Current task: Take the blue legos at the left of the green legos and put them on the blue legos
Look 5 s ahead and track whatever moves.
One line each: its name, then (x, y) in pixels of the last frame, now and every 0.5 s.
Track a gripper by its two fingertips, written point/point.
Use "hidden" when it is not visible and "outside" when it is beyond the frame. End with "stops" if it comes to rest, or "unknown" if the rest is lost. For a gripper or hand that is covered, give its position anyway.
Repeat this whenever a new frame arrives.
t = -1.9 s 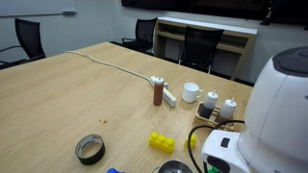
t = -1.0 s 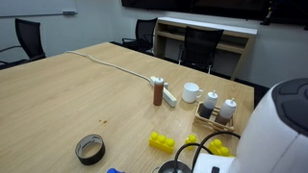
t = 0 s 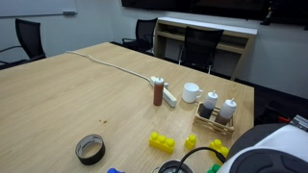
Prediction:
blue lego block: hidden hidden hidden hidden hidden (165, 153) (147, 156) (139, 163) (144, 171) stops
black robot gripper: outside outside outside outside outside (171, 166)/(172, 152) (146, 168)/(150, 154) (135, 171)/(141, 161) outside outside outside

